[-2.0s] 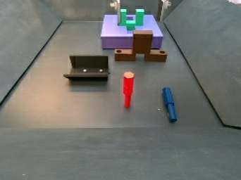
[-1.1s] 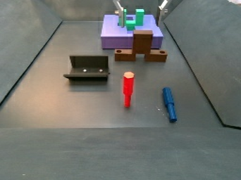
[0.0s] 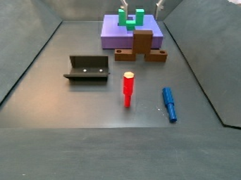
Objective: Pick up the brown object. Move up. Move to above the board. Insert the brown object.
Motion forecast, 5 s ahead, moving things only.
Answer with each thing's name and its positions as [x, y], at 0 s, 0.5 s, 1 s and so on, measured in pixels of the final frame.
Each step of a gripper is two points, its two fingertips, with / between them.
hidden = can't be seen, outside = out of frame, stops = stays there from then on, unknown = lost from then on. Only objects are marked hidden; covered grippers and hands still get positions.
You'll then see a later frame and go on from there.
brown T-shaped block: [142, 48] [142, 48] [142, 48] [142, 48] [142, 48] [142, 48] [142, 48] [142, 49] [142, 50] [143, 49] [146, 26]
gripper: [127, 18]/[154, 19] [132, 24]/[159, 24] [131, 33]/[156, 33] [127, 37]/[152, 37] [127, 39]/[152, 39] [128, 40]/[153, 40] [135, 41]/[147, 41] [135, 42]/[147, 42] [136, 43]/[147, 43] [137, 42]/[148, 42] [138, 21]/[150, 21]

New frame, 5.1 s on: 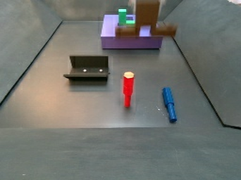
brown T-shaped block: [146, 21] hidden hidden hidden hidden hidden hidden hidden [127, 1] [126, 2] [130, 4]
gripper: [139, 12]/[152, 12] outside outside outside outside outside outside outside outside outside outside

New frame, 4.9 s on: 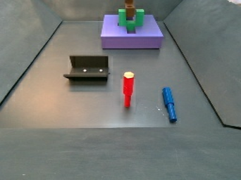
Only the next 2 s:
brown T-shaped block: [130, 4] [133, 7] [133, 11] [132, 15] [131, 17]
gripper: outside outside outside/[132, 2] [130, 3]/[131, 6] [129, 7]/[129, 9]

